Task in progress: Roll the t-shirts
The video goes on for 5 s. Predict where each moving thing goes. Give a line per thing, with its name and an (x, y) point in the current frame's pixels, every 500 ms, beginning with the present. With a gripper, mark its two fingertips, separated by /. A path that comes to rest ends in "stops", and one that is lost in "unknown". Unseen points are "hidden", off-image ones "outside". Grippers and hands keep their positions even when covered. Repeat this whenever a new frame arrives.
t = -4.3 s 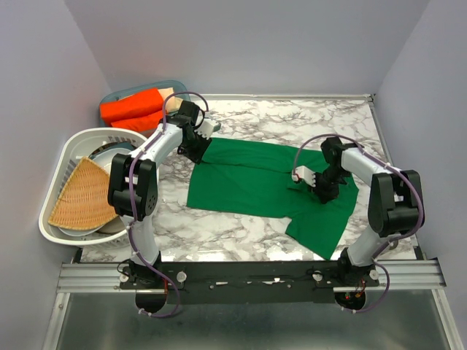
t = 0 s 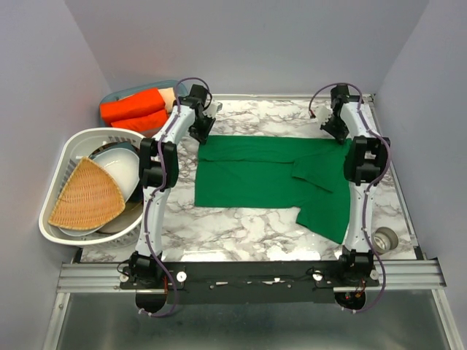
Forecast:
green t-shirt: (278, 177) (276, 173) (273, 169) (272, 167) (272, 167) (272, 167) (272, 167) (272, 167) (272, 167) (272, 166) (271, 163)
robot's left gripper: (200, 141)/(203, 143) (192, 132)/(196, 134) (190, 112)/(198, 116) (196, 143)/(204, 148) (189, 159)/(197, 164) (188, 162)/(196, 167) (188, 162)/(196, 168) (188, 184)/(196, 189) (186, 194)/(196, 198) (191, 194)/(191, 194) (192, 183)/(192, 183)
robot's right gripper: (340, 143)/(340, 142) (330, 133)/(330, 132) (328, 119)/(334, 112) (327, 205)/(329, 185) (333, 232)/(327, 218) (332, 231)/(326, 219) (331, 232)/(328, 227) (330, 224)/(330, 224) (328, 223)/(328, 223) (328, 222)/(328, 222) (337, 194)/(337, 194)

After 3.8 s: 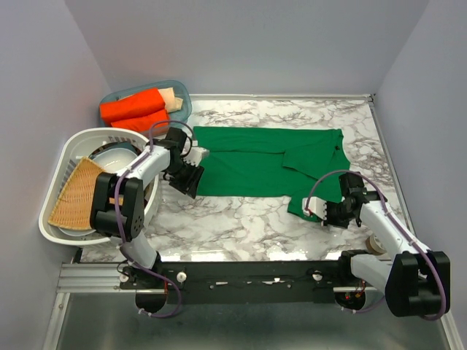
green t-shirt: (272, 167) (272, 167) (271, 166) (271, 157) (271, 152) (269, 150) (268, 149) (268, 156) (268, 162) (268, 162) (269, 156)
robot's left gripper: (186, 192)/(195, 197) (190, 193)/(193, 194) (190, 194)/(190, 194) (194, 169)/(194, 169) (191, 151)/(191, 151) (190, 144)/(190, 144) (190, 144)/(190, 144) (181, 169)/(181, 169) (183, 176)/(183, 176) (185, 168)/(185, 168) (189, 154)/(189, 154)
robot's right gripper: (329, 223)/(329, 223) (328, 224)/(328, 224) (331, 201)/(331, 201) (351, 173)/(351, 173) (355, 149)/(355, 149) (349, 131)/(349, 131) (344, 134)/(344, 134) (347, 169)/(347, 169) (343, 198)/(343, 198) (340, 201)/(340, 201) (343, 162)/(343, 162)

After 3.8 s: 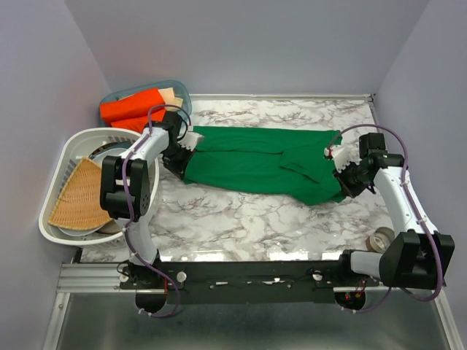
green t-shirt: (268, 162) (268, 162) (269, 158) (269, 153) (268, 152) (266, 151) stops
robot's left gripper: (182, 178)/(182, 178) (184, 170)/(184, 170) (188, 158)/(188, 158) (188, 150)/(188, 150) (186, 151)/(186, 151) (184, 151)/(184, 151) (185, 147)/(185, 147) (178, 142)/(184, 145) (187, 152)/(192, 154) (190, 155)/(194, 156) (188, 159)/(190, 160)
robot's right gripper: (343, 194)/(343, 194) (342, 203)/(342, 203) (342, 176)/(342, 176) (341, 157)/(341, 157) (340, 146)/(340, 146) (333, 141)/(333, 141) (334, 133)/(334, 133) (327, 138)/(338, 132) (326, 173)/(336, 167) (330, 177)/(340, 170) (340, 178)/(340, 178)

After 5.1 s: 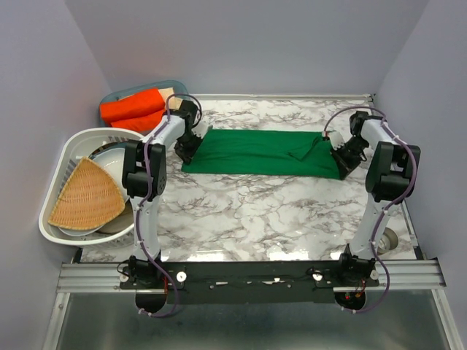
green t-shirt: (263, 153) (265, 158) stops
robot's left gripper: (186, 162)/(188, 163) (178, 179)/(181, 181) (187, 160)/(189, 161) (197, 172)/(197, 172) stops
robot's right gripper: (343, 178)/(343, 178) (348, 189)/(349, 187) (347, 157)/(353, 151) (315, 161)/(315, 159) (307, 163)/(308, 162) (309, 167)/(309, 166) (305, 157)/(306, 157) (298, 131)/(299, 130) (305, 169)/(305, 168) (305, 160)/(305, 159) (286, 144)/(286, 142)

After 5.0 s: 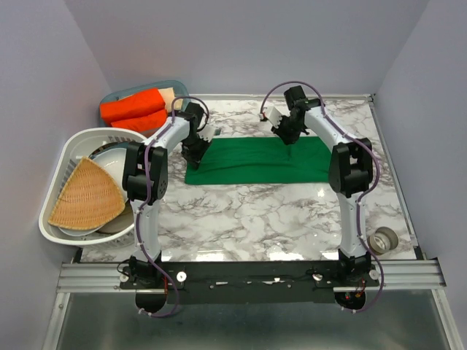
green t-shirt: (267, 160) (267, 160) (267, 160) (263, 174) (258, 187) (258, 187) (252, 182) (247, 174) (253, 172) (263, 176) (267, 177)
robot's left gripper: (197, 168)/(197, 168) (198, 162)/(201, 165) (192, 176)/(195, 181) (193, 188)/(193, 188) (206, 229)/(206, 233) (212, 216)/(212, 217) (219, 217)/(220, 218) (229, 205)/(229, 207) (235, 210)/(236, 212) (264, 218)/(264, 220) (255, 193)/(258, 198)
robot's right gripper: (286, 144)/(286, 142) (293, 139)/(306, 126) (297, 155)/(312, 143) (299, 156)/(312, 143) (306, 151)/(318, 137) (313, 154)/(313, 153) (302, 137)/(302, 137) (272, 112)/(272, 112) (287, 119)/(288, 118) (296, 124)/(296, 123) (291, 128)/(292, 127)

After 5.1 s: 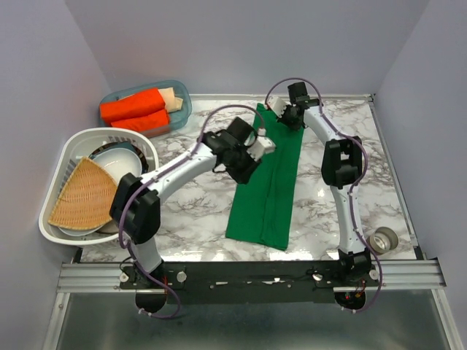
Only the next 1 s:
robot's left gripper: (244, 179)/(248, 183) (215, 161)/(221, 164) (212, 176)/(219, 179)
robot's right gripper: (290, 128)/(290, 127) (271, 123)/(272, 120) (268, 115)/(274, 104)

